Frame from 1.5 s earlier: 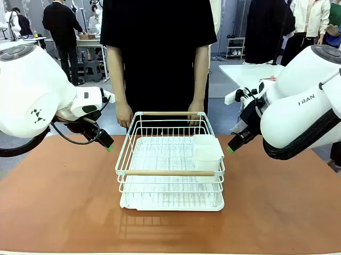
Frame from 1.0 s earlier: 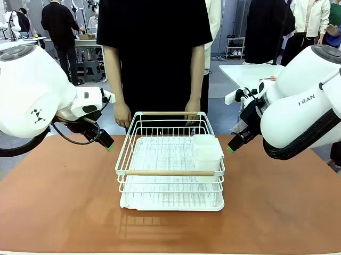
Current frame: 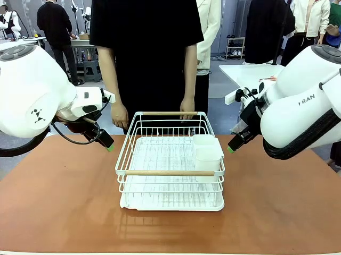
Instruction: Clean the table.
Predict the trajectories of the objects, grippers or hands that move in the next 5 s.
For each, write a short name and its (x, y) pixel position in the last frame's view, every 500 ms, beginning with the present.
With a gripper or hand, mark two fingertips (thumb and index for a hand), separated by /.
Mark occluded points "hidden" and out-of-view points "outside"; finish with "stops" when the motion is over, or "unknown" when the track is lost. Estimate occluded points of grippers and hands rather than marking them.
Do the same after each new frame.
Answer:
hand on the left: (127, 123)/(126, 129) (129, 122)/(127, 128) (131, 121)/(128, 127) (132, 121)/(129, 126) (133, 120)/(129, 126) (133, 120)/(130, 126) (134, 120)/(130, 126) (158, 119)/(154, 125) (181, 118)/(177, 124) (212, 110)/(208, 114) (202, 113)/(197, 118)
hand on the right: (181, 117)/(183, 123) (183, 117)/(185, 123) (185, 117)/(186, 124) (186, 117)/(188, 124) (187, 118)/(189, 124) (188, 118)/(189, 125) (189, 119)/(190, 126) (213, 102)/(217, 105) (238, 84)/(243, 85) (259, 77)/(267, 75) (263, 79)/(272, 77)
robot's left gripper: (114, 149)/(95, 139) (115, 103)/(101, 109) (39, 105)/(42, 121) outside outside stops
robot's right gripper: (249, 137)/(230, 148) (257, 104)/(239, 102) (294, 109)/(289, 91) outside outside stops

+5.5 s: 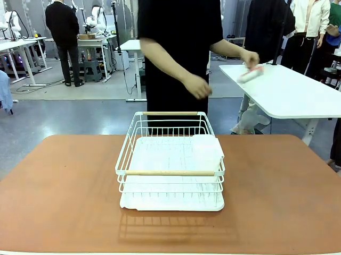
pink-handled lint roller: (251, 73) (185, 67) (174, 56) (196, 68) (230, 80) (258, 90) (257, 90) (253, 89) (254, 90) (258, 92) (261, 93)
hand on the left: (211, 91)/(207, 97) (189, 60)/(188, 66) (170, 54)/(171, 59) (166, 77)/(166, 84) (153, 101)/(151, 107) (143, 119)/(138, 125) (144, 120)/(140, 126) (147, 120)/(144, 127) (144, 121)/(141, 127) (143, 121)/(138, 127) (142, 121)/(137, 127)
hand on the right: (248, 67)/(255, 69) (191, 55)/(192, 61) (178, 51)/(174, 59) (198, 64)/(197, 72) (234, 76)/(239, 82) (263, 84)/(273, 90) (263, 84)/(273, 90) (259, 83)/(269, 89) (258, 83)/(268, 89) (261, 86)/(271, 91) (264, 87)/(274, 92)
robot's right gripper: outside outside outside outside outside outside (330, 112)/(323, 81) (304, 103)/(295, 71) (300, 101)/(293, 69) (295, 97)/(289, 66) (287, 100)/(279, 71)

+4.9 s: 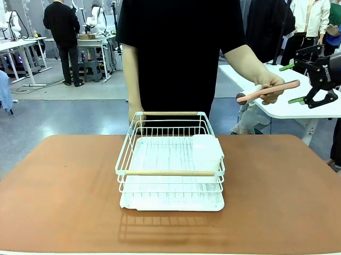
white wire dish rack: (170, 164) (170, 164) (170, 164) (170, 164) (170, 164) (170, 164) (170, 164) (170, 164) (170, 164) (170, 161) (152, 130)
hand on the left: (142, 121)/(137, 127) (142, 121)/(137, 127) (142, 121)/(137, 127) (142, 121)/(137, 127) (141, 121)/(137, 127) (140, 122)/(135, 128) (138, 123)/(131, 129) (134, 124)/(129, 131) (128, 132)/(123, 141) (131, 128)/(125, 136) (124, 105)/(117, 119)
hand on the right: (264, 87)/(274, 92) (264, 87)/(274, 92) (265, 86)/(274, 93) (265, 86)/(273, 93) (261, 105)/(270, 108) (219, 119)/(224, 124) (204, 122)/(208, 128) (201, 124)/(204, 131) (213, 131)/(218, 139) (206, 128)/(215, 136) (191, 106)/(197, 119)
robot's right gripper: (288, 100)/(281, 71) (280, 94)/(275, 78) (279, 90)/(277, 81) stops

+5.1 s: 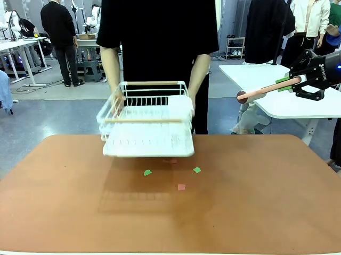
white wire dish rack: (148, 122) (127, 96) (129, 85) (138, 86) (148, 90) (151, 90) (152, 90) (156, 89) (157, 89) (156, 90) (154, 90)
pink-handled lint roller: (262, 92) (262, 92) (260, 104) (246, 120) (229, 135) (229, 134) (225, 145) (224, 149) (223, 152) (211, 155) (191, 155)
hand on the left: (123, 99)/(115, 115) (115, 80)/(108, 93) (125, 70)/(117, 82) (129, 71)/(122, 83) (131, 75)/(125, 88) (132, 75)/(126, 89) (132, 74)/(126, 88) (134, 72)/(128, 87) (135, 72)/(129, 87) (134, 73)/(128, 87) (133, 74)/(127, 88)
hand on the right: (188, 101)/(192, 115) (165, 87)/(170, 101) (167, 80)/(170, 94) (174, 79)/(177, 94) (183, 80)/(186, 95) (185, 80)/(188, 95) stops
robot's right gripper: (279, 89)/(277, 83) (279, 89)/(277, 83) (278, 99)/(275, 92) (267, 126)/(263, 121) (244, 127)/(240, 123) (244, 126)/(240, 123) (239, 135)/(236, 131) (238, 140)/(234, 137) (236, 144)/(233, 141) (226, 146)/(222, 144) (205, 147)/(202, 144)

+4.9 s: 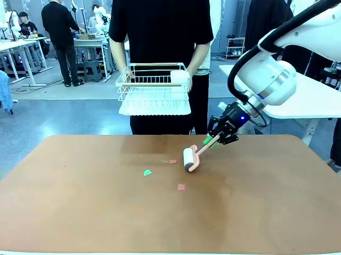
pink-handled lint roller: (196, 155) (170, 156) (151, 157) (144, 157) (150, 157) (169, 145) (200, 139) (238, 146) (260, 157) (265, 160) (262, 162)
green paper scrap: hidden hidden (143, 163) hidden (141, 167) (156, 156) (188, 149) (225, 156) (247, 168) (252, 171) (249, 173)
green paper scrap: (148, 173) (148, 173) (147, 173) hidden hidden hidden (206, 154) (239, 163) (261, 176) (266, 179) (264, 181)
robot's right gripper: (210, 147)/(207, 144) (185, 149)/(181, 146) (164, 151)/(160, 148) (158, 152)/(154, 149) (162, 153)/(157, 150) (183, 135)/(179, 131) (211, 130)/(206, 126) (259, 135)/(254, 131) (280, 150)/(276, 146) (284, 151)/(280, 148) (283, 152)/(279, 148)

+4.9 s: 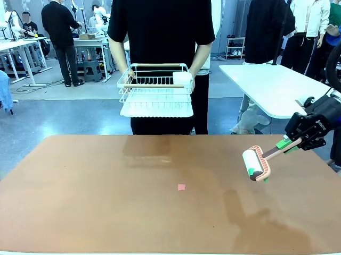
pink-handled lint roller: (263, 160) (255, 168) (247, 177) (237, 181) (217, 181) (187, 181) (163, 179) (150, 179) (162, 169) (177, 157) (209, 145)
green paper scrap: (251, 172) (243, 179) (236, 187) hidden (214, 189) (174, 191) (154, 189) (141, 187) (152, 178) (168, 167) (200, 156)
green paper scrap: (265, 180) (257, 187) (250, 194) (234, 193) (205, 200) (178, 191) hidden (142, 188) (155, 179) (171, 168) (203, 157)
pink paper scrap: hidden hidden hidden hidden (203, 179) (182, 176) hidden hidden hidden hidden hidden
robot's right gripper: (283, 152)/(279, 148) (279, 156)/(275, 152) (264, 169)/(260, 166) (258, 172)/(254, 168) (233, 173)/(229, 169) (202, 174)/(198, 170) (179, 173)/(174, 170) (165, 171)/(160, 168) (173, 163)/(168, 161) (191, 141)/(186, 138) (221, 133)/(215, 130)

